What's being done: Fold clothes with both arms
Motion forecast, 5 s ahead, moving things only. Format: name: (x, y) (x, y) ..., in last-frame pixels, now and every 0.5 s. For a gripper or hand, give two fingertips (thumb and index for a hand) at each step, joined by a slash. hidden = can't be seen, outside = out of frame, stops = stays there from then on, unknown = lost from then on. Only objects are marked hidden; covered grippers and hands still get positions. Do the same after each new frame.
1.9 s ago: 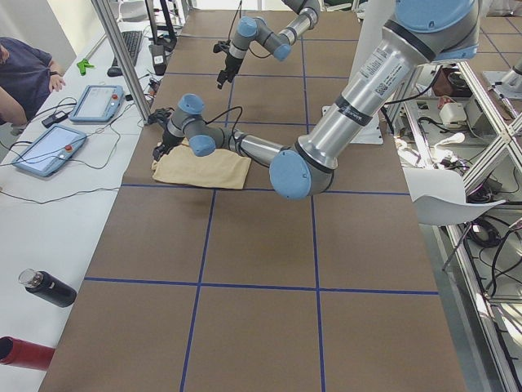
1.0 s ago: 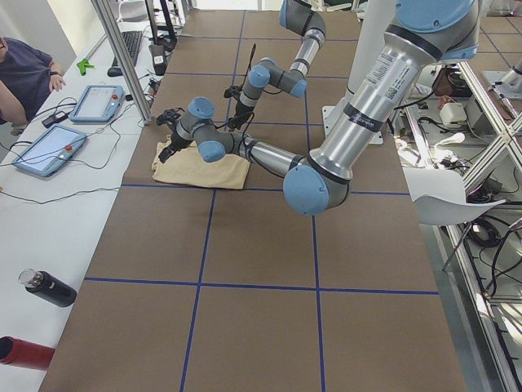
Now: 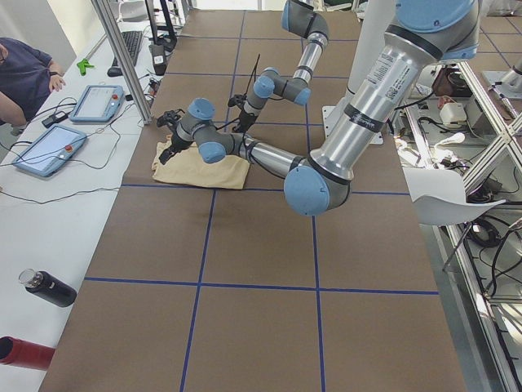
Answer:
cream shirt: (201, 166) (217, 152) (233, 139) (246, 128) stops
robot's left gripper: (163, 163)/(178, 152) (164, 164)/(179, 153) (167, 162)/(181, 151) (168, 161)/(183, 151) (169, 161)/(184, 151) (170, 162)/(184, 151) (170, 164)/(185, 152) (170, 165)/(185, 153) (171, 165)/(186, 154) (171, 166)/(186, 154) (184, 154)/(197, 140)
robot's right gripper: (234, 140)/(239, 137) (236, 138)/(236, 138) (248, 120)/(248, 120) (272, 105)/(272, 105) (272, 103)/(274, 101) (269, 107)/(272, 98) (278, 114)/(277, 106) (278, 111)/(278, 111) (277, 104)/(277, 104) (285, 109)/(286, 106) (268, 95)/(273, 87)

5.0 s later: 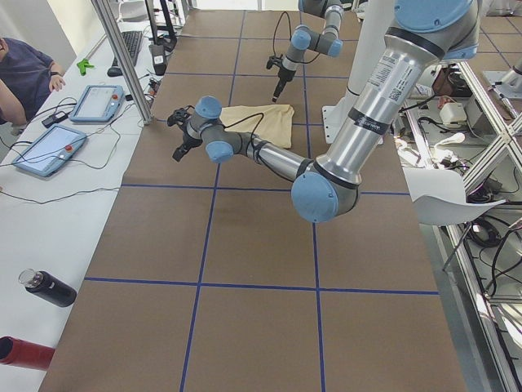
human hand on the right: (51, 90)/(58, 90) (51, 90)/(58, 90) (51, 90)/(58, 90) (51, 90)/(58, 90) (51, 90)/(58, 90) (51, 90)/(58, 90) (51, 90)/(58, 90) (51, 90)/(58, 90) (51, 90)/(58, 90) (41, 74)/(45, 72) (31, 58)/(31, 54)
human hand on the left: (2, 51)/(1, 43) (3, 54)/(1, 46) (3, 56)/(1, 47) (3, 56)/(1, 47) (2, 56)/(1, 47) (2, 56)/(1, 47) (2, 55)/(1, 47) (2, 53)/(1, 46) (2, 52)/(1, 45) (21, 59)/(21, 56) (39, 65)/(43, 67)
robot's left gripper: (183, 154)/(197, 141) (238, 139)/(246, 122) (277, 144)/(280, 127) (281, 146)/(281, 136) (283, 147)/(283, 138) (286, 148)/(287, 140) (287, 146)/(287, 142) (287, 145)/(287, 145) (287, 147)/(287, 143) stops
robot's right gripper: (269, 96)/(273, 88) (263, 80)/(267, 74) (264, 74)/(267, 68) stops

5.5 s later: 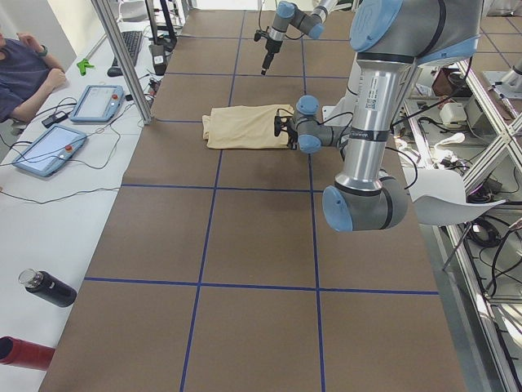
cream shirt: (249, 127) (249, 127) (249, 127) (249, 127) (249, 127) (249, 127) (253, 126) (259, 125) (264, 124) (276, 123) (278, 124)
human hand on the right: (20, 41)/(17, 34) (20, 38)/(17, 32) (20, 36)/(16, 29) (21, 33)/(17, 26) (29, 31)/(26, 24) (36, 29)/(34, 21) (32, 31)/(29, 23) (23, 35)/(20, 27) (14, 38)/(10, 31) stops
robot's left gripper: (289, 146)/(289, 145) (289, 145)/(289, 145) (289, 145)/(289, 145) (288, 145)/(288, 144) (288, 143)/(288, 143) (288, 143)/(288, 143) (288, 142)/(288, 142) (289, 140)/(289, 139) (298, 129)/(298, 129) (319, 111)/(319, 111) (295, 117)/(295, 117)
robot's right gripper: (263, 75)/(266, 69) (267, 86)/(274, 81) (280, 104)/(289, 99) (286, 113)/(295, 109) (287, 114)/(294, 111) (286, 114)/(292, 112) (287, 115)/(288, 114) (283, 108)/(284, 108) (296, 96)/(296, 96) (311, 80)/(311, 80) (282, 87)/(282, 87)

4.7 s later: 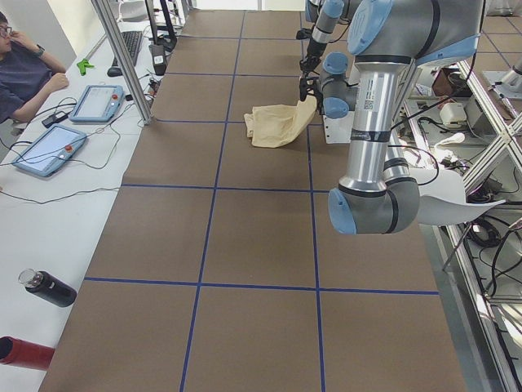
cream shirt: (281, 123) (276, 125) (271, 127) stops
human hand on the right: (11, 38)/(7, 32) (12, 38)/(8, 32) (12, 38)/(8, 32) (16, 40)/(12, 33) (20, 49)/(15, 46) (21, 83)/(19, 87) (13, 122)/(15, 131) (15, 125)/(13, 133) stops
human hand on the left: (62, 75)/(69, 81) (62, 75)/(69, 81) (62, 75)/(69, 81) (62, 75)/(69, 81) (52, 67)/(58, 74) (22, 53)/(27, 61) outside outside outside outside outside
robot's left gripper: (317, 111)/(317, 111) (280, 121)/(280, 121) (257, 130)/(257, 130) (252, 135)/(253, 135) (242, 135)/(247, 126) (230, 141)/(241, 127) (205, 175)/(223, 163) (208, 232)/(228, 213) (231, 268)/(245, 244) (255, 274)/(265, 247) (257, 279)/(266, 251)
robot's right gripper: (302, 80)/(303, 80) (271, 92)/(272, 92) (263, 96)/(264, 96) (256, 99)/(257, 99) (239, 90)/(247, 86) (236, 54)/(243, 46) (249, 14)/(250, 5) outside (281, 0)/outside (278, 7)/outside (278, 8)/(278, 1)

